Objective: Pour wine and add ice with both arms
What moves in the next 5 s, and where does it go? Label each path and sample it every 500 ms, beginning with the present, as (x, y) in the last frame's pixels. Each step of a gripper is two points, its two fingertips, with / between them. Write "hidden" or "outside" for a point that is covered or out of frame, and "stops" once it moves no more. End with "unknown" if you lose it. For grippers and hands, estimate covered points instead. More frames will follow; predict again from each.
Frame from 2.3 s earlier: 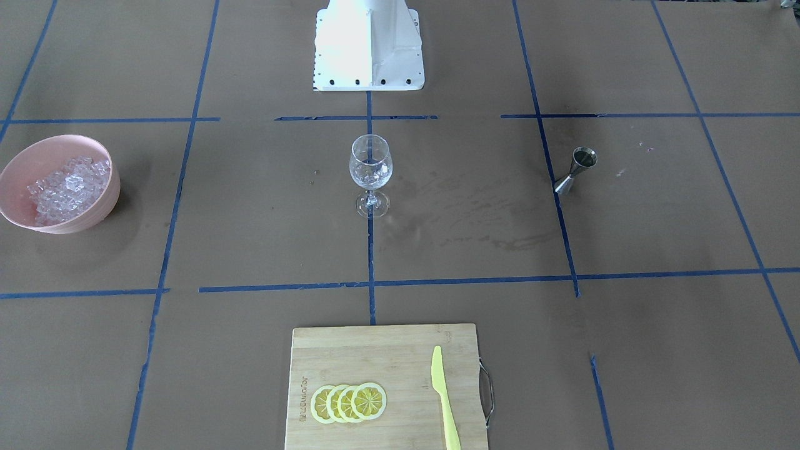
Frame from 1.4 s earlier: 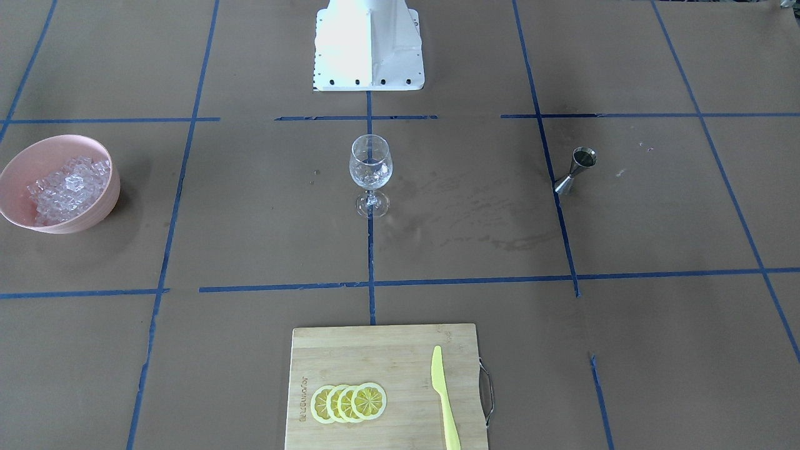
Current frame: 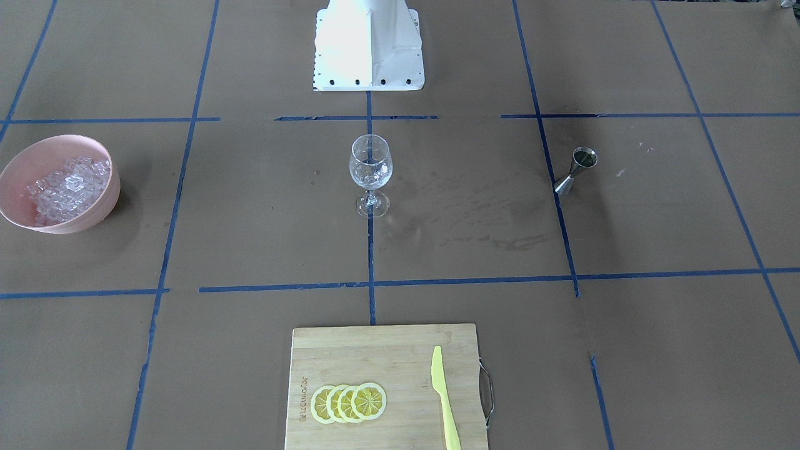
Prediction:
robot's left gripper: outside outside/(795, 145) (731, 181)/(679, 159) (652, 170)/(604, 154) (625, 163)/(578, 155) (615, 164)/(570, 159) (602, 169)/(559, 166) (597, 177)/(557, 175) (586, 181)/(561, 179) stops

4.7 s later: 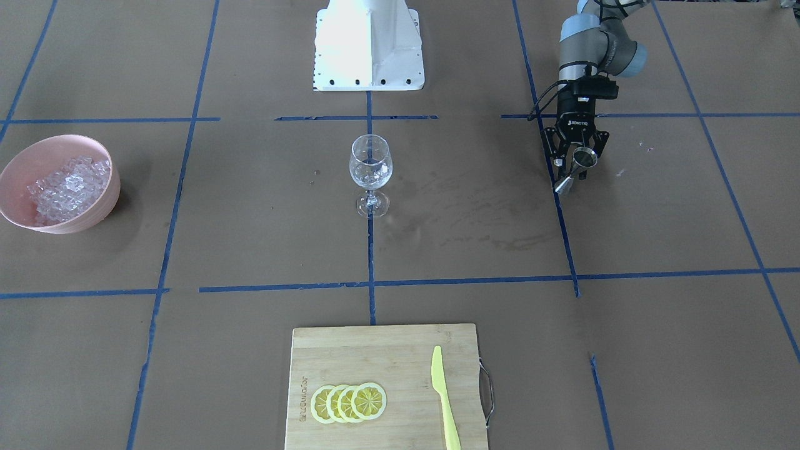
steel jigger: (576, 170) (578, 170) (579, 169) (579, 167) (573, 154) (538, 145) (502, 137) (457, 133) (432, 137) (422, 145) (419, 147)
robot's left gripper: (582, 180)/(563, 178) (585, 179)/(565, 178) (581, 180)/(571, 179) (580, 178)/(571, 177) (574, 165)/(563, 163) (541, 154)/(531, 152) (500, 149)/(490, 146) (462, 147)/(451, 144) (423, 145)/(413, 143) (427, 158)/(416, 157) (429, 166)/(418, 165)

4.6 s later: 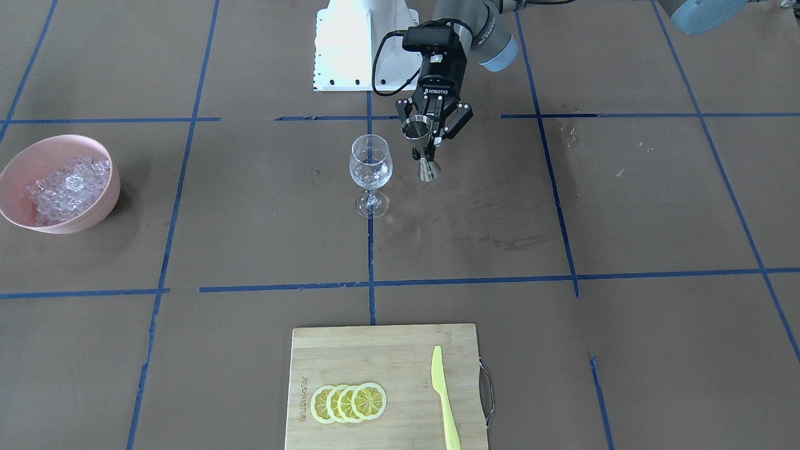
steel jigger: (421, 146) (418, 147) (416, 147) (413, 147) (414, 146) (416, 144) (417, 142) (412, 138) (408, 132) (431, 131) (463, 133)
robot's left gripper: (428, 160)/(417, 159) (428, 166)/(417, 165) (421, 163)/(411, 163) (420, 160)/(411, 161) (423, 155)/(416, 158) (426, 150)/(422, 155) (424, 147)/(422, 153) (417, 146)/(417, 152) (413, 139)/(413, 145) (418, 128)/(414, 134) (432, 132)/(426, 137)

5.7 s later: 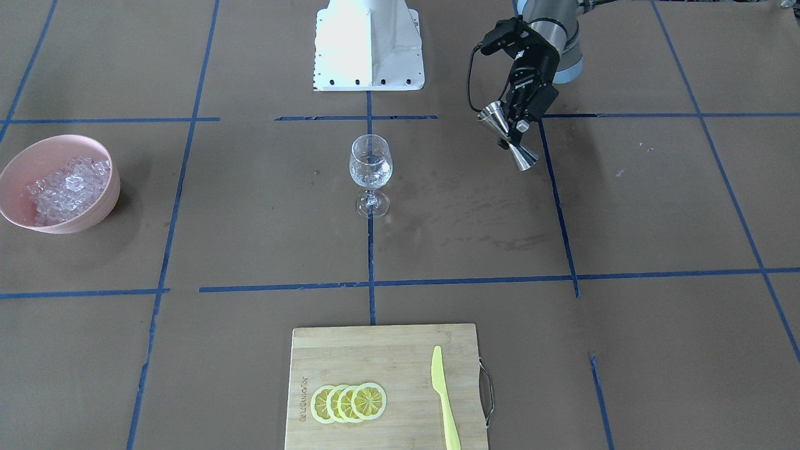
steel jigger: (508, 135) (551, 132) (584, 132) (591, 141) (589, 159) (592, 164) (592, 168) (588, 168) (584, 169) stops
robot's left gripper: (513, 144)/(505, 147) (566, 141)/(556, 140) (587, 146)/(576, 142) (587, 154)/(578, 150) (585, 172)/(576, 168) (591, 179)/(582, 176) (591, 180)/(582, 177) (586, 180)/(577, 177) (580, 180)/(571, 178) stops

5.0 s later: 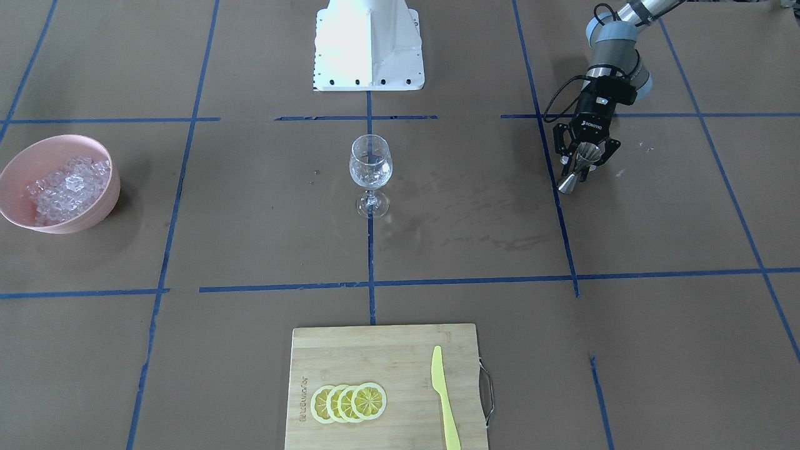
robot's left gripper: (579, 181)/(566, 177) (591, 180)/(558, 170) (613, 172)/(570, 162) (620, 165)/(575, 156) (635, 179)/(587, 166) (711, 220)/(653, 206) outside/(776, 231) outside outside outside outside
robot's right gripper: outside outside outside outside outside outside outside outside outside outside (5, 182)/outside

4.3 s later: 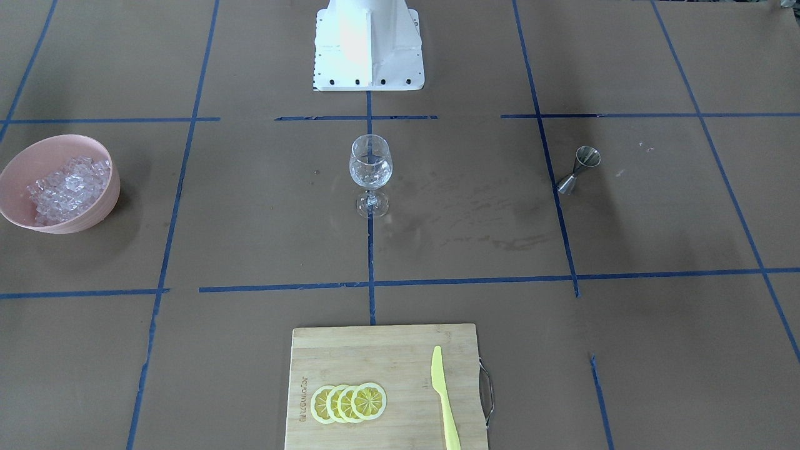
clear ice cube: (74, 183) (74, 183) (74, 183) (74, 183) (74, 183) (74, 183) (74, 182) (86, 177) (123, 176) (211, 182) (290, 154)
robot's right gripper: outside outside (47, 183)/outside (78, 188)/(34, 189) (85, 187)/(50, 185) (95, 188)/(65, 186) (90, 184)/(76, 183) (93, 179)/(83, 179) (126, 174)/(115, 176) (216, 180)/(204, 184) (315, 148)/(304, 154)

